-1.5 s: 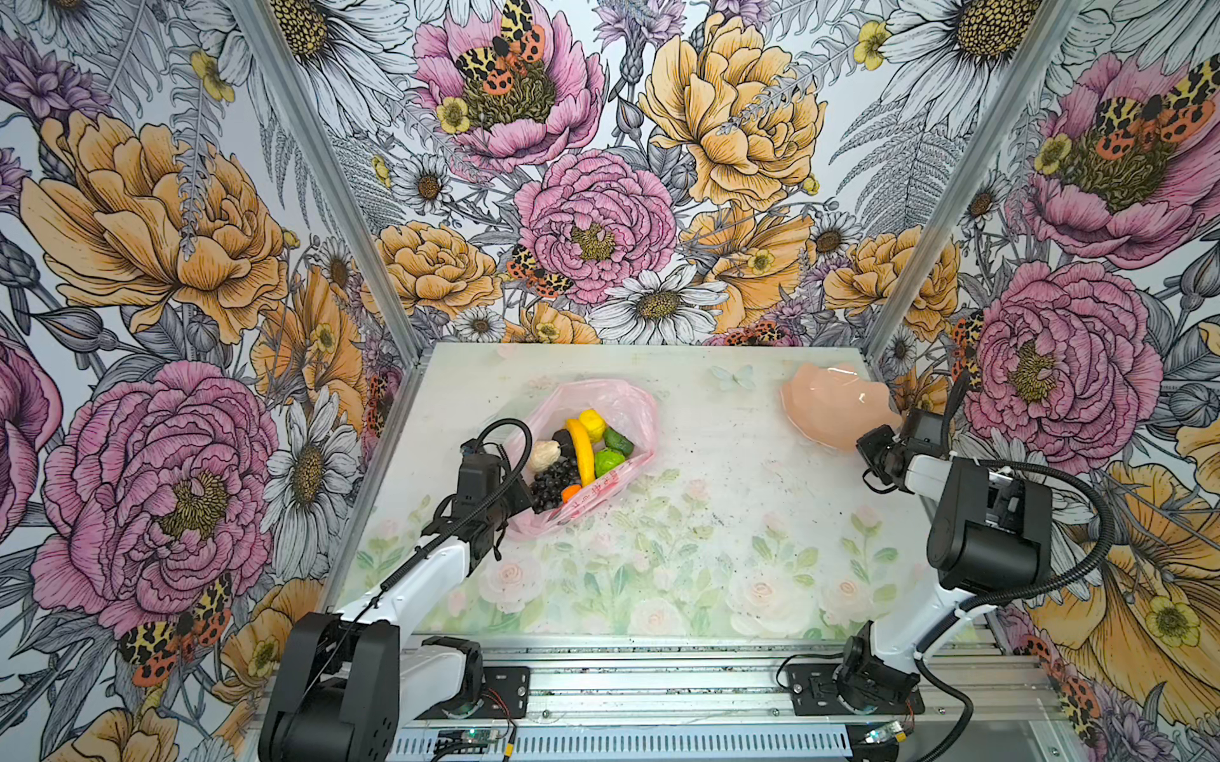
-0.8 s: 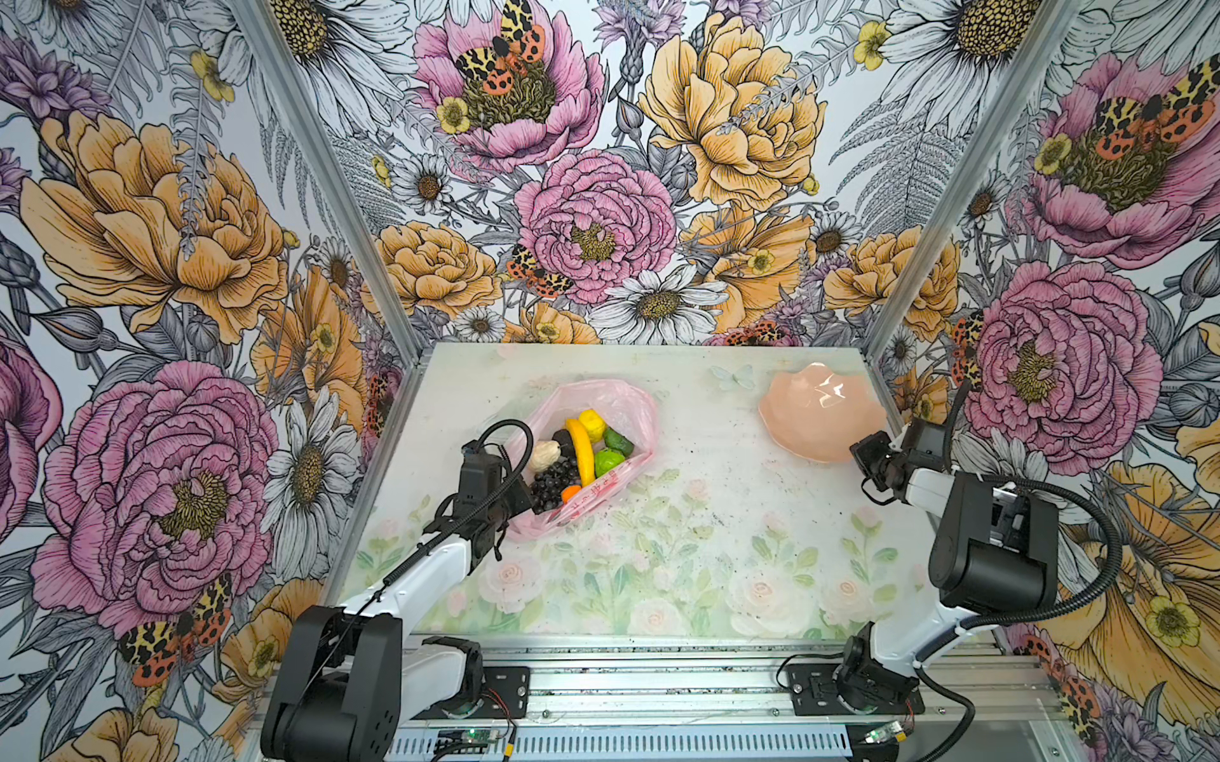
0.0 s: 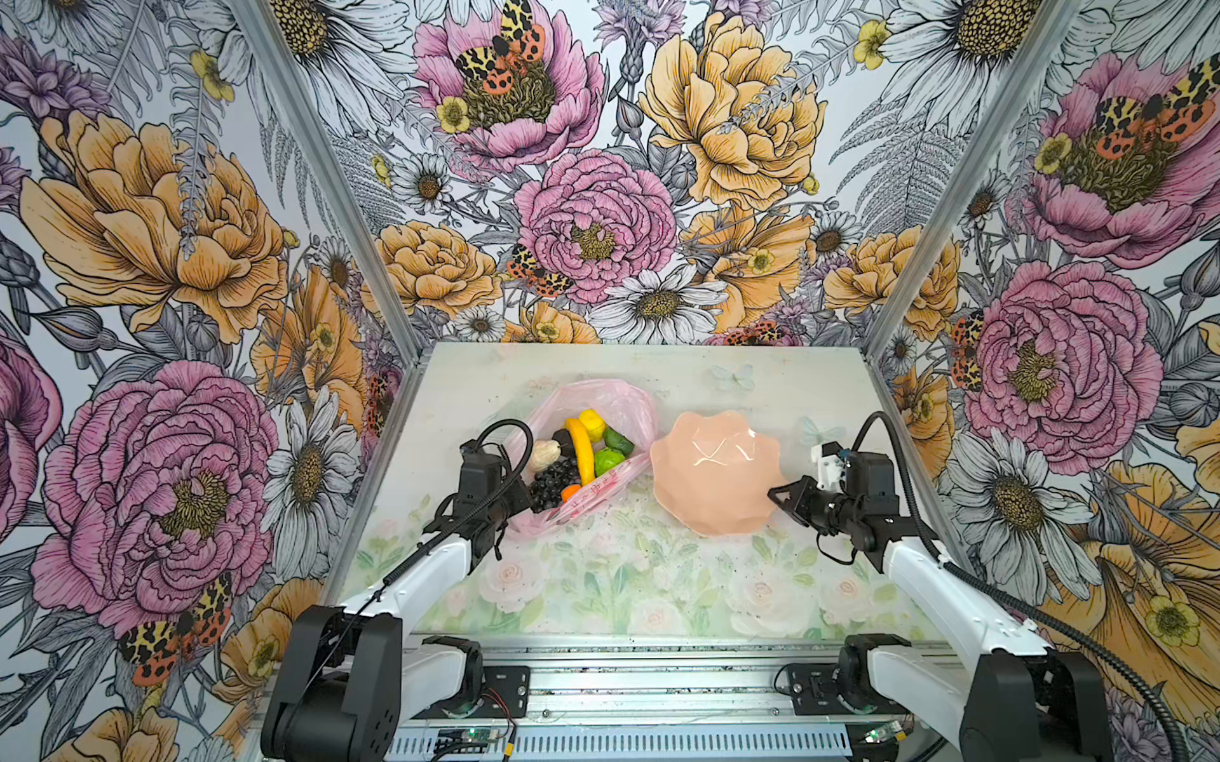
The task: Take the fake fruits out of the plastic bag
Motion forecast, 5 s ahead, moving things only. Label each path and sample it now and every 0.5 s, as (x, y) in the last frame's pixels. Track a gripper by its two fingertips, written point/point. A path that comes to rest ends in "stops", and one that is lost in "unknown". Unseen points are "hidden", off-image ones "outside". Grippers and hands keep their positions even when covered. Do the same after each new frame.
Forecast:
peach scalloped bowl: (717, 472) (706, 494) (695, 515) (686, 531) stops
pink plastic bag: (583, 451) (583, 451) (583, 451) (583, 451) (583, 451) (583, 451) (578, 451) (558, 448) stops
dark green avocado: (618, 442) (618, 442) (618, 442) (618, 442) (618, 442) (618, 442) (613, 440) (592, 431) (589, 434) (589, 434) hidden
yellow lemon: (591, 423) (591, 423) (591, 423) (591, 423) (591, 423) (591, 423) (586, 422) (565, 418) stops
robot's left gripper: (516, 486)/(517, 485) (515, 486)/(517, 485) (516, 486)/(517, 485) (517, 486)/(518, 485) (516, 485)/(517, 484) (510, 486)/(511, 486) (508, 488)/(509, 488) (477, 490)/(478, 490) (511, 490)/(512, 490) (508, 487)/(509, 487) (503, 485)/(504, 485)
robot's right gripper: (770, 493)/(771, 494) (741, 533)/(742, 534) (740, 540)/(740, 540) (740, 523)/(763, 531) (755, 450)/(787, 460) (647, 431)/(678, 433) (629, 440)/(649, 440) (594, 422)/(606, 421) (603, 432)/(624, 429) (597, 412)/(625, 407) (535, 434)/(558, 430)

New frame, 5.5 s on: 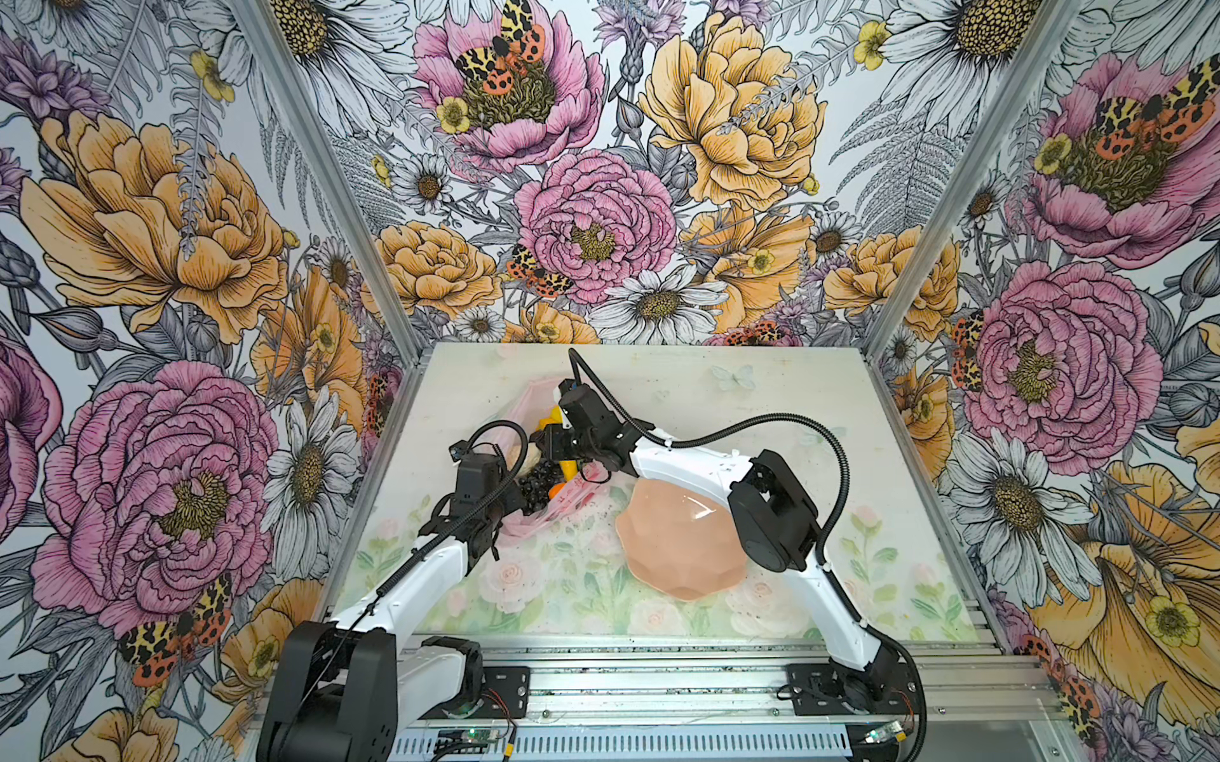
cream pear: (530, 457) (530, 455) (532, 454) (535, 452) (549, 439) (610, 452) (664, 505) (682, 520) (686, 527) stops
robot's right gripper: (538, 440)/(553, 440) (536, 439)/(550, 439) (538, 440)/(540, 441) (536, 440)/(536, 440) (541, 414)/(542, 414) (613, 427)/(614, 427) (668, 485)/(670, 485) (689, 505)/(690, 504) (692, 506)/(693, 505) (685, 504)/(706, 500) (685, 500)/(716, 494)

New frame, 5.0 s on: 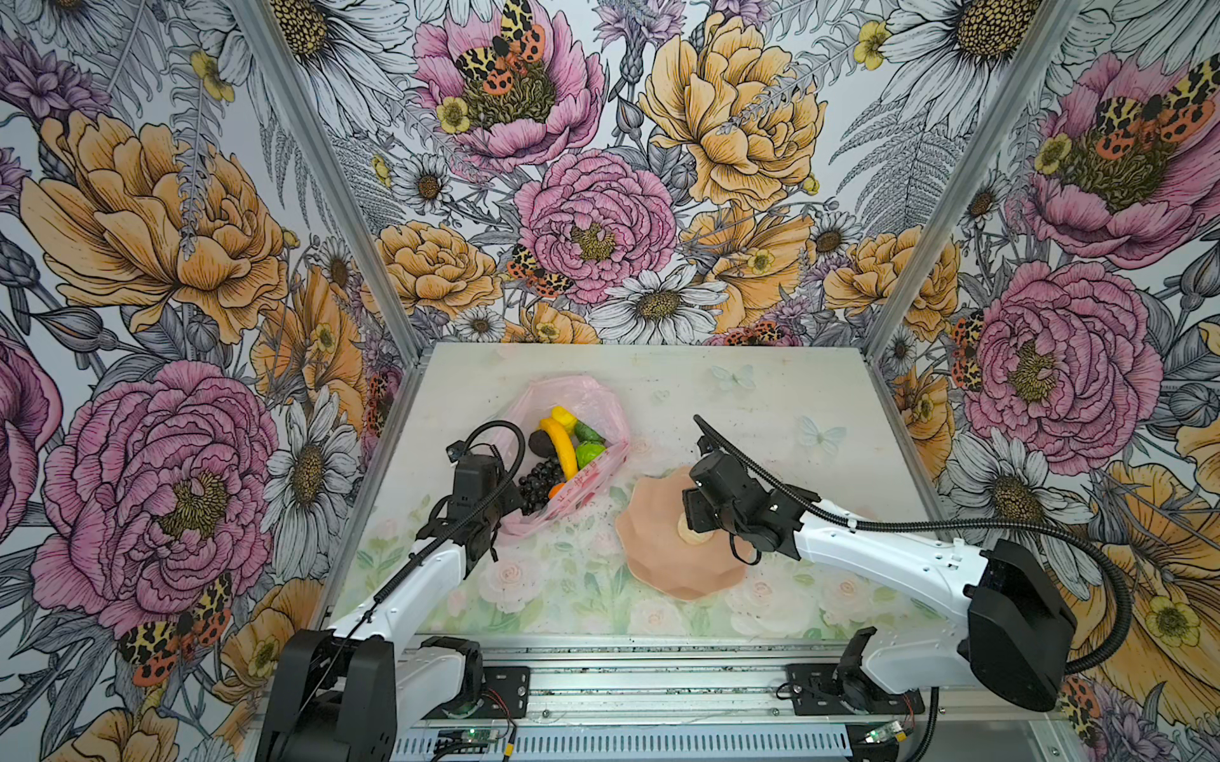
bright green lime: (589, 455) (589, 455) (589, 455) (589, 455) (589, 455) (585, 453) (583, 451) (589, 452) (601, 453) (618, 464) (646, 497)
robot's left gripper: (501, 486)/(502, 485) (501, 485)/(502, 485) (524, 486)/(525, 485) (530, 486)/(531, 485) (526, 483)/(527, 483) (522, 484)/(523, 483) (511, 486)/(512, 485) stops
robot's right gripper: (685, 500)/(716, 494) (677, 476)/(713, 469) (610, 449)/(644, 440) (573, 452)/(604, 442) (576, 452)/(605, 444) (574, 451)/(603, 443) (569, 448)/(592, 441) (565, 438)/(588, 431) (572, 430)/(596, 423) (613, 463)/(637, 454) (639, 491)/(664, 484)

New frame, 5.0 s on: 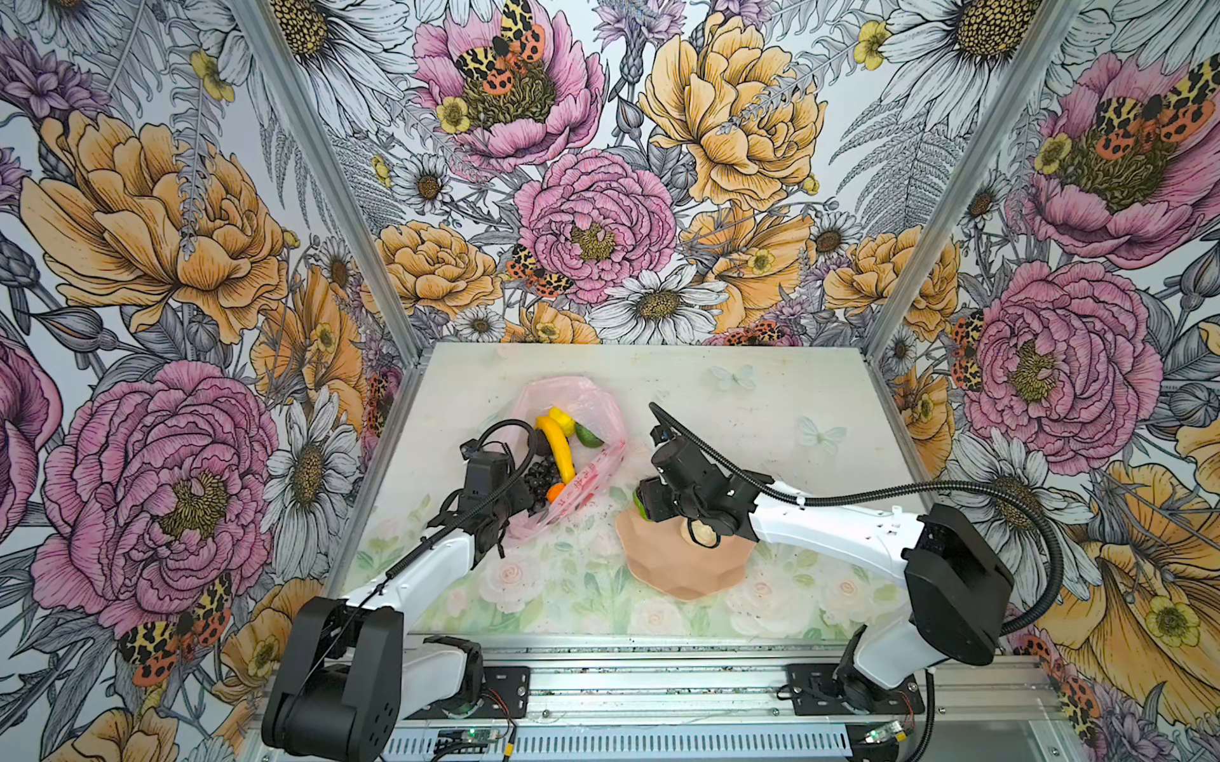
bright green lime: (648, 499) (661, 514) (667, 523) stops
robot's right gripper: (640, 491)/(665, 484) (652, 506)/(676, 499) (659, 515)/(684, 509) (656, 516)/(687, 508) (657, 514)/(691, 505) (630, 462)/(659, 454) (575, 446)/(592, 441) (575, 442)/(590, 438) (586, 432)/(608, 427) stops

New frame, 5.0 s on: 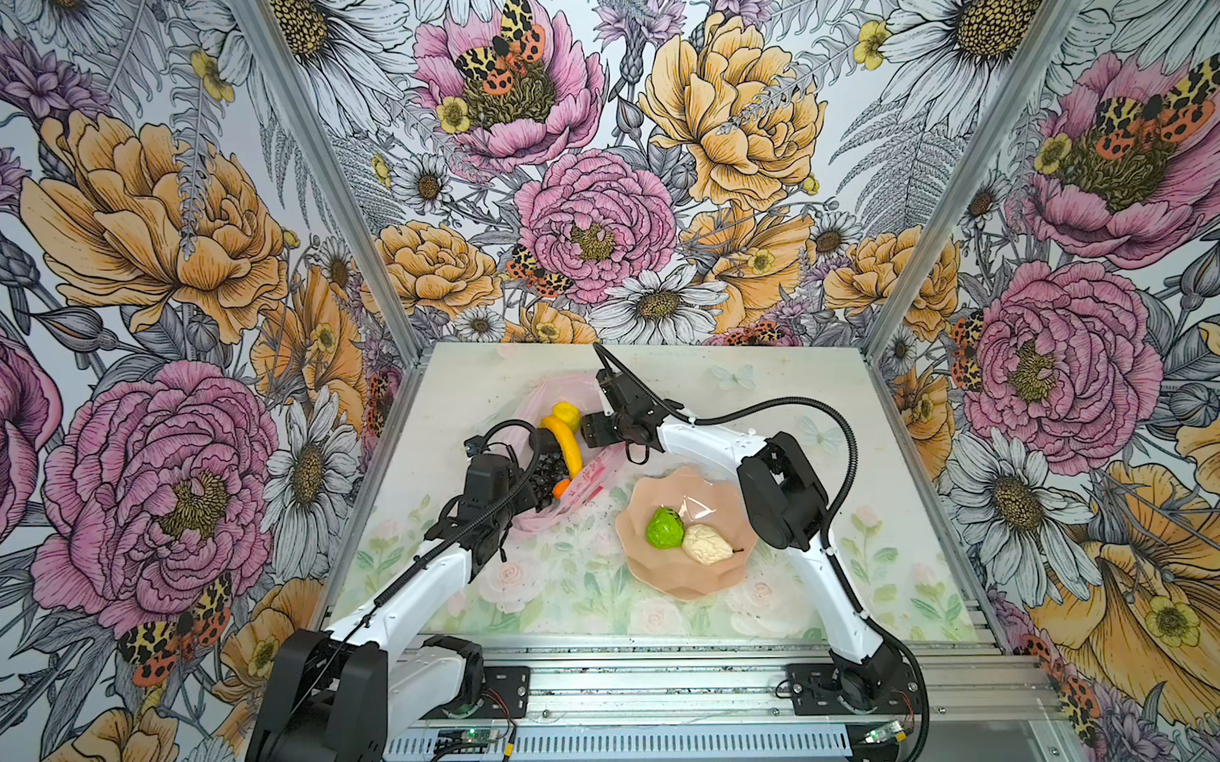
dark green avocado: (593, 431) (589, 432) (589, 434) (589, 434) (595, 427) (618, 444) (638, 496) (656, 532) (665, 549) (667, 556) (669, 558)
robot's right gripper: (582, 430)/(613, 423) (574, 426)/(601, 417) (577, 436)/(604, 427) (578, 436)/(601, 430) (582, 427)/(605, 420) (603, 449)/(627, 441) (632, 505)/(654, 492) (650, 546)/(667, 524) (659, 562)/(672, 537) (660, 571)/(671, 546) (661, 572)/(674, 545)

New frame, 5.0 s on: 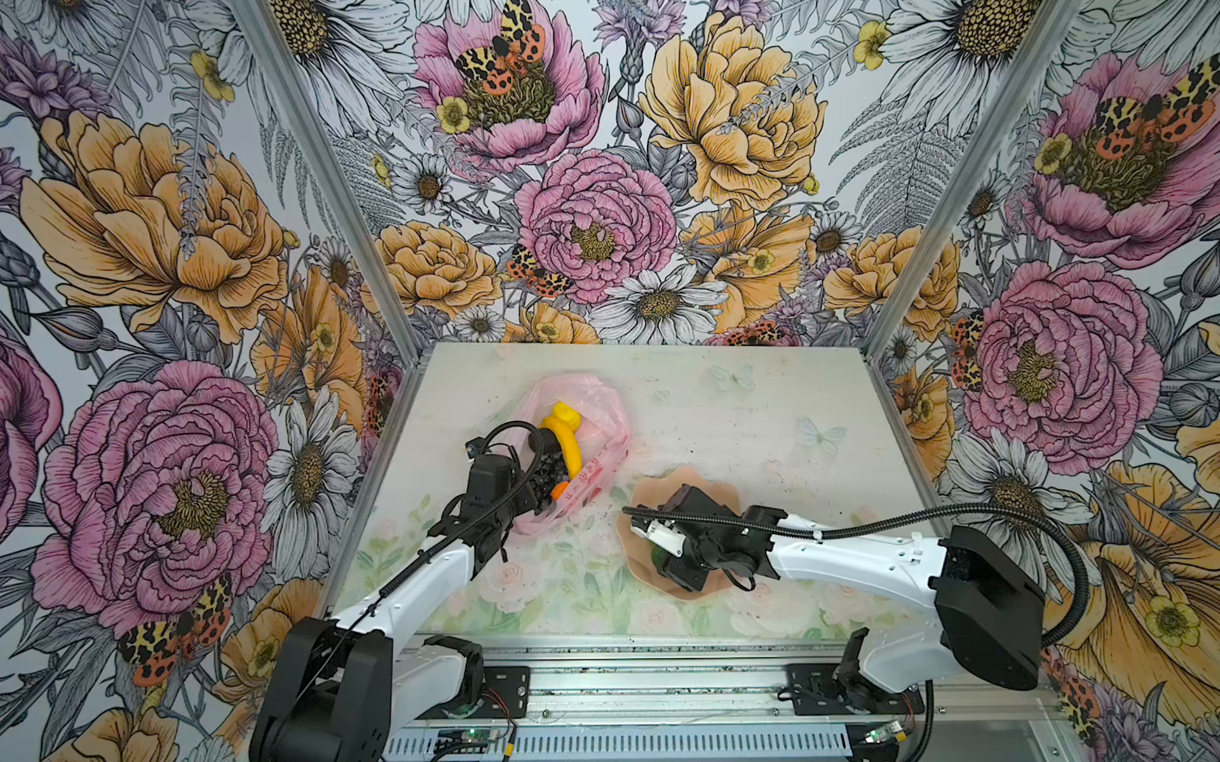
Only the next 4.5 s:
robot's right gripper: (661, 572)/(674, 545) (661, 573)/(674, 543) (660, 573)/(675, 540) (653, 547)/(671, 519) (586, 459)/(610, 449) (533, 438)/(555, 432) (528, 433)/(550, 426) (555, 401)/(576, 396) (549, 415)/(570, 409) (550, 411)/(572, 405)

